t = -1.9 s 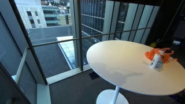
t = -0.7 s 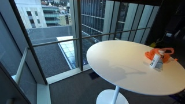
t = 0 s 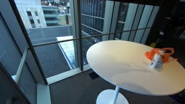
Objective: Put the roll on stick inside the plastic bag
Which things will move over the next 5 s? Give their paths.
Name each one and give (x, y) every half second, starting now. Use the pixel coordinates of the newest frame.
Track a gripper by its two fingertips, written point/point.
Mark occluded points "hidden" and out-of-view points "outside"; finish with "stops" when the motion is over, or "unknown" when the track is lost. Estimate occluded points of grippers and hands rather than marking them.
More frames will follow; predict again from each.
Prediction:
white roll-on stick: (155, 61) (155, 61) (155, 61) (155, 61) (155, 61) (155, 61) (155, 60) (154, 58) (153, 56) (154, 45) (159, 43)
gripper: (176, 37)/(161, 39) (175, 38)/(161, 39) (176, 42)/(161, 43) (171, 48)/(157, 47) (165, 51)/(152, 49) (164, 53)/(151, 52) (165, 56)/(152, 55) (161, 58)/(153, 58) (157, 53)/(153, 53) (158, 42)/(154, 42) (165, 38)/(160, 37)

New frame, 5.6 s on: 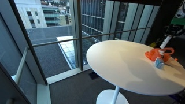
white roll-on stick: (166, 42) (168, 45) (169, 45) (167, 45) (164, 46) (161, 48) (159, 50) (159, 53) (159, 54) stops
small light blue carton: (159, 63) (159, 63) (159, 63) (159, 63) (159, 63) (159, 63) (160, 64) (162, 66) stops
gripper: (170, 40)/(166, 39) (173, 43)/(168, 42) (173, 43)/(168, 42) (172, 42)/(167, 41) (168, 44)/(163, 43) (164, 46)/(160, 45) (163, 48)/(159, 47) (163, 51)/(159, 50) (163, 51)/(158, 50) (166, 48)/(154, 46) (165, 51)/(153, 50)

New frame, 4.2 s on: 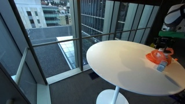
gripper: (164, 50)/(156, 49) (166, 48)/(154, 46) (165, 53)/(153, 52) (166, 53)/(154, 53) (164, 53)/(153, 53) (159, 54)/(154, 54) (157, 52)/(156, 52) (156, 48)/(156, 48) (159, 47)/(154, 47) (166, 48)/(155, 49) (176, 44)/(163, 46)

